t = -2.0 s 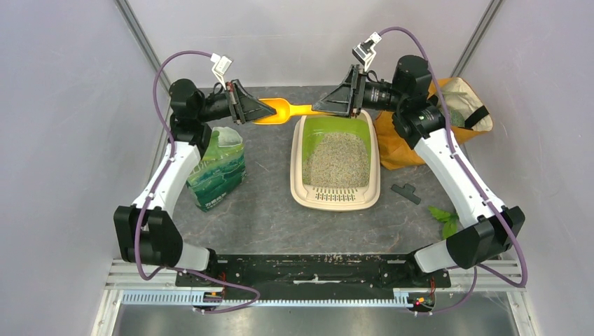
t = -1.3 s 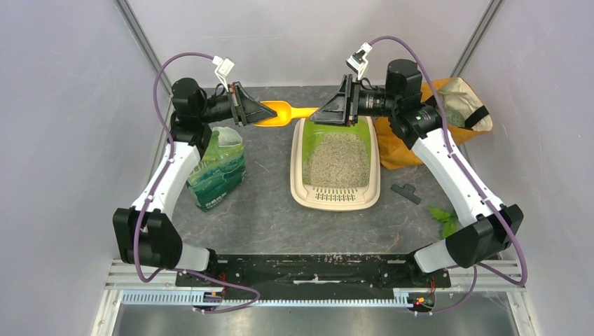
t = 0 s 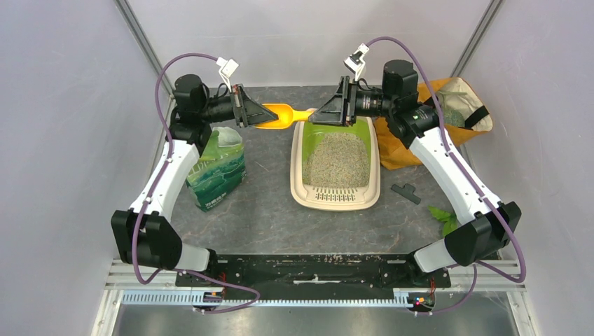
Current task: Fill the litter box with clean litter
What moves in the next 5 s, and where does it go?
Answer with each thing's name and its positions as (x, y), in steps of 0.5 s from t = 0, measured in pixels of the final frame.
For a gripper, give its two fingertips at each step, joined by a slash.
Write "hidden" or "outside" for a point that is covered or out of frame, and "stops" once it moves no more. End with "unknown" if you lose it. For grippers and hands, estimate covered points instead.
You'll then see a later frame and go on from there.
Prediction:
robot's left gripper: (278, 116)/(278, 116) (278, 116)/(278, 116) (278, 116)/(278, 116) (277, 116)/(278, 117) (224, 81)/(237, 90) (174, 140)/(194, 150) (175, 168)/(191, 181) (188, 173)/(200, 187) (181, 168)/(196, 183) (170, 163)/(185, 180) (188, 163)/(201, 180)
robot's right gripper: (309, 118)/(313, 120) (310, 116)/(314, 118) (310, 114)/(312, 116) (310, 114)/(312, 116) (323, 113)/(326, 114) (324, 116)/(327, 117) stops

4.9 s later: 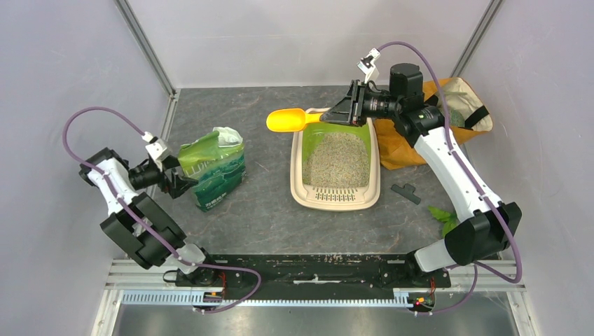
yellow plastic scoop: (298, 120) (296, 121) (296, 126) (287, 144) (277, 157) (268, 167) (261, 173) (257, 176) (253, 179) (254, 175) (268, 163)
green litter bag: (213, 168) (214, 168) (220, 170) (227, 174) (228, 178) (229, 181) (229, 184) (227, 187) (225, 189) (228, 184) (242, 169)
robot's left gripper: (184, 163)/(197, 180) (196, 170)/(202, 178) (201, 172)/(201, 172) (211, 170)/(211, 170) (217, 172)/(217, 172) (222, 174)/(222, 174) (226, 177)/(226, 177) (229, 177)/(229, 177) (233, 177)/(233, 177) (235, 168)/(235, 168) (243, 160)/(243, 160)
robot's right gripper: (322, 118)/(324, 119) (320, 119)/(323, 120) (319, 123)/(322, 124) (308, 141)/(312, 140) (293, 152)/(297, 151) (275, 162)/(280, 162) (265, 173)/(271, 173) (258, 176)/(263, 176) (249, 182)/(253, 183) (251, 176)/(254, 178) (274, 160)/(276, 162)

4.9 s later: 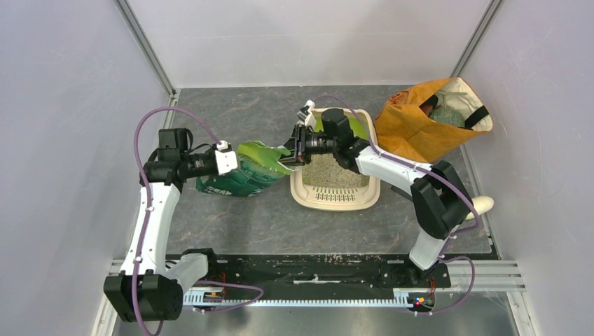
yellow plastic scoop: (266, 163) (282, 157) (298, 151) (309, 150) (318, 149) (329, 147) (343, 150) (357, 153) (349, 143) (330, 140) (303, 153)
green litter bag: (241, 170) (247, 164) (252, 159) (253, 158) (255, 158) (261, 154) (263, 154) (264, 153) (264, 157) (261, 161) (252, 171)
robot's left gripper: (242, 161)/(242, 161) (246, 155)/(246, 155) (247, 148)/(247, 148) (248, 148)/(248, 148) (251, 147)/(251, 147) (258, 145)/(258, 145) (258, 144)/(258, 144) (258, 145)/(258, 145) (258, 150)/(258, 150) (257, 153)/(257, 153) (253, 157)/(253, 157)
robot's right gripper: (271, 160)/(274, 162) (293, 155)/(295, 157) (310, 149)/(312, 153) (321, 150)/(322, 153) (330, 152)/(331, 155) (343, 147)/(344, 150) (367, 145)/(368, 149) (370, 151)/(375, 153) (366, 143)/(372, 141) (347, 137)/(351, 136) (315, 143)/(320, 143)

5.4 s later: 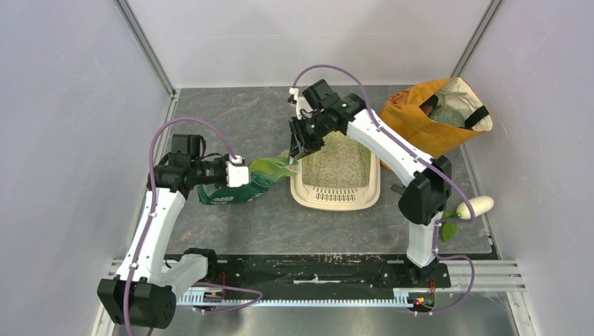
yellow plastic scoop: (283, 164) (274, 168) (268, 170) (264, 169) (274, 159) (295, 150) (316, 147) (330, 147) (345, 147) (357, 146) (351, 143)
green litter bag: (244, 180) (244, 181) (242, 181) (239, 179) (249, 164) (263, 152) (266, 154) stops
robot's left gripper: (249, 170)/(249, 170) (250, 171)/(250, 171) (250, 171)/(250, 171) (250, 168)/(250, 168) (254, 159)/(254, 159) (260, 151)/(260, 151) (264, 150)/(264, 150) (263, 155)/(263, 155) stops
robot's right gripper: (290, 158)/(296, 157) (279, 169)/(284, 168) (269, 173)/(273, 173) (261, 171)/(264, 172) (274, 158)/(276, 161) (301, 148)/(302, 152) (326, 145)/(327, 149) (345, 146)/(345, 150) (367, 151)/(368, 155) (370, 147)/(374, 150) (372, 140)/(378, 139)

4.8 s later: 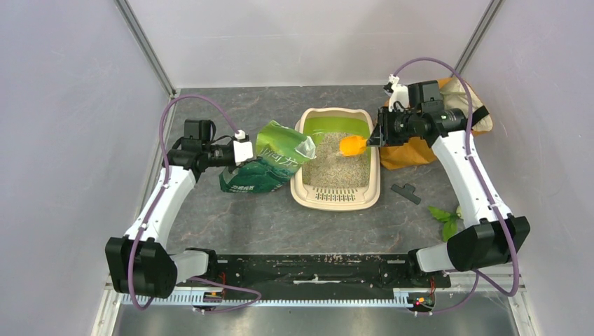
yellow plastic scoop: (357, 145) (341, 139) (316, 149) (289, 160) (275, 163) (270, 165) (276, 153) (300, 146) (321, 147) (339, 146) (354, 152)
green litter bag: (266, 158) (265, 160) (259, 167) (253, 173) (249, 174) (246, 174) (249, 159) (263, 151) (268, 157) stops
robot's left gripper: (262, 157)/(262, 157) (262, 159)/(262, 159) (257, 162)/(257, 162) (255, 167)/(255, 167) (256, 170)/(256, 170) (255, 169)/(255, 169) (255, 155)/(255, 155) (263, 152)/(263, 152) (268, 154)/(268, 154) stops
robot's right gripper: (368, 143)/(374, 143) (359, 137)/(363, 136) (327, 145)/(331, 145) (288, 158)/(293, 157) (276, 167)/(281, 165) (266, 169)/(270, 169) (271, 150)/(273, 152) (308, 145)/(309, 148) (332, 145)/(333, 149) (357, 146)/(358, 150) (373, 150)/(375, 154)

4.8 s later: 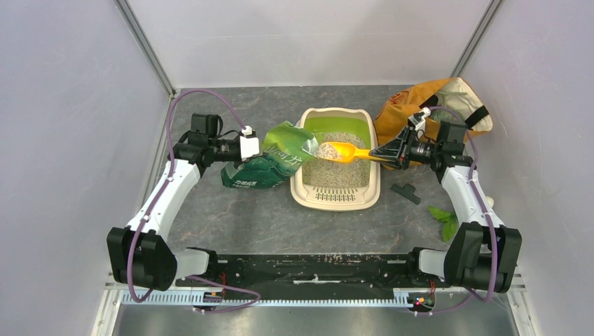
yellow plastic scoop: (351, 153) (360, 149) (357, 148) (331, 151) (305, 155) (285, 159) (279, 161) (274, 163) (287, 151) (308, 144) (329, 142)
green litter bag: (269, 156) (270, 156) (269, 157) (266, 162) (264, 168) (261, 171) (257, 172) (254, 173) (263, 156) (272, 145) (272, 148)
robot's left gripper: (268, 153)/(268, 153) (268, 153)/(268, 153) (267, 156)/(267, 156) (266, 158)/(266, 158) (263, 166)/(263, 166) (263, 171)/(263, 171) (263, 170)/(263, 170) (261, 166)/(261, 166) (265, 153)/(265, 153) (270, 149)/(270, 149) (271, 150)/(271, 150)
robot's right gripper: (370, 153)/(371, 157) (376, 146)/(379, 149) (368, 145)/(373, 143) (351, 129)/(355, 128) (317, 146)/(322, 145) (291, 157)/(296, 154) (279, 169)/(284, 166) (273, 163)/(276, 164) (287, 147)/(289, 149) (317, 143)/(318, 145) (342, 141)/(343, 143)

